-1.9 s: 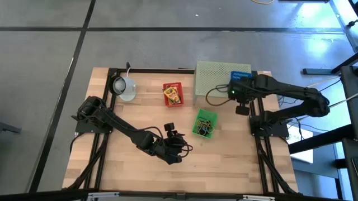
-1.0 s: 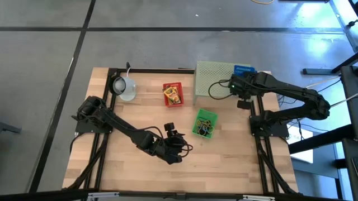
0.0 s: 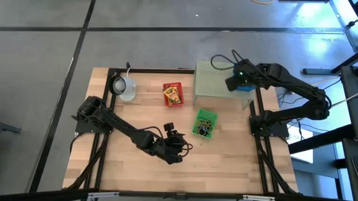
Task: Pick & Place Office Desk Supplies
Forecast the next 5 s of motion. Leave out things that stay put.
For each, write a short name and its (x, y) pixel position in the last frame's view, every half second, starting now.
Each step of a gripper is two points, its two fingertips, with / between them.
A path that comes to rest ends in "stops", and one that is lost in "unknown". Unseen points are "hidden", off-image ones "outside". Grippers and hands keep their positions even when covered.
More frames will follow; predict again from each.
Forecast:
robot's right gripper: (235, 78)/(241, 75) (229, 75)/(235, 74) (231, 74)/(237, 72) (232, 76)/(237, 74) (234, 76)/(237, 75) (235, 77)/(236, 76) (235, 77)/(237, 77) (236, 77)/(237, 76) (234, 76)/(239, 75) (235, 72)/(242, 70) (219, 97)/(224, 92)

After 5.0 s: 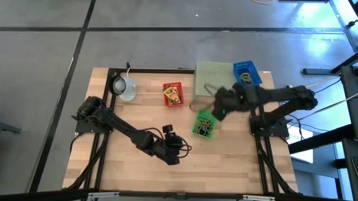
green basket with rubber bands: (205, 123) (205, 123) (205, 123) (205, 123) (204, 125) (205, 123) (212, 100) (221, 77) (226, 74) stops
robot's left gripper: (182, 139)/(184, 145) (175, 140)/(177, 147) (172, 142)/(173, 149) (172, 142)/(173, 149) (172, 142)/(173, 149) (171, 143)/(173, 150) (172, 141)/(174, 148) (173, 134)/(175, 140) stops
robot's right gripper: (219, 97)/(224, 92) (201, 137)/(203, 131) (198, 137)/(198, 131) (199, 138)/(201, 132) (202, 135)/(202, 134) (207, 147)/(207, 147) (214, 113)/(214, 112) (222, 88)/(222, 88) (228, 86)/(228, 85) (228, 87)/(228, 85) (229, 83)/(230, 79)

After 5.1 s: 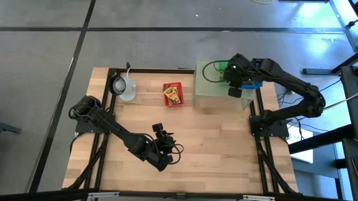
red basket with yellow packets: (173, 94) (173, 94) (173, 95) (172, 96) (174, 100) (184, 111) (187, 118) (188, 120) stops
robot's left gripper: (174, 133)/(176, 140) (173, 119)/(175, 125) (171, 105)/(171, 111) (169, 106)/(169, 111) (171, 112)/(171, 112) (179, 124)/(179, 124) (186, 130)/(186, 130) (185, 133)/(185, 133) (188, 131)/(187, 136) (166, 127)/(166, 133) (155, 123)/(156, 127)
robot's right gripper: (228, 82)/(229, 78) (220, 78)/(223, 73) (219, 80)/(221, 75) (219, 80)/(221, 76) (218, 83)/(220, 79) (209, 100)/(211, 96) (204, 120)/(204, 115) (200, 130)/(200, 125) (199, 131)/(199, 127) (189, 137)/(189, 131) (186, 137)/(187, 130)

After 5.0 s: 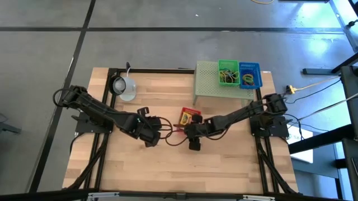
red basket with yellow packets: (188, 121) (186, 122) (192, 121) (200, 97) (205, 81) (206, 78) stops
robot's left gripper: (155, 123)/(156, 127) (155, 122)/(156, 125) (150, 118)/(151, 122) stops
robot's right gripper: (186, 137)/(187, 130) (188, 136)/(188, 136) (195, 141)/(195, 141) (202, 114)/(202, 114) (206, 95)/(206, 95) (207, 90)/(207, 90) (207, 91)/(207, 90) (208, 90)/(208, 90) (207, 90)/(208, 89) (206, 90)/(207, 84) (218, 79)/(221, 73)

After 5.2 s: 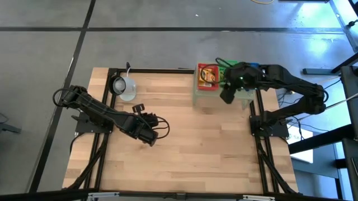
robot's left gripper: (150, 117)/(151, 121) (142, 116)/(144, 120) (142, 132)/(141, 136) (144, 125)/(142, 129) (148, 112)/(147, 115) (148, 111)/(147, 114) (150, 111)/(150, 114) (151, 112)/(152, 115) (150, 106)/(150, 109) (147, 100)/(147, 103) (143, 92)/(144, 95)
robot's right gripper: (220, 83)/(223, 78) (228, 103)/(231, 98) (224, 119)/(224, 114) (225, 121)/(224, 116) (223, 122)/(223, 117) (220, 124)/(220, 119) (220, 125)/(219, 119) (220, 125)/(219, 120) (220, 125)/(219, 120) (220, 125)/(219, 120) (219, 118)/(220, 113)

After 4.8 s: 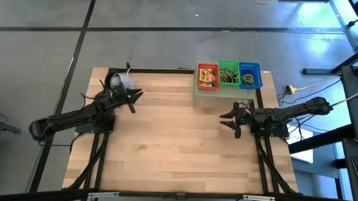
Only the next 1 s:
robot's left gripper: (142, 90)/(143, 93) (144, 99)/(144, 102) (145, 101)/(145, 104)
robot's right gripper: (220, 124)/(219, 119) (219, 120)/(220, 115) (220, 116)/(221, 111)

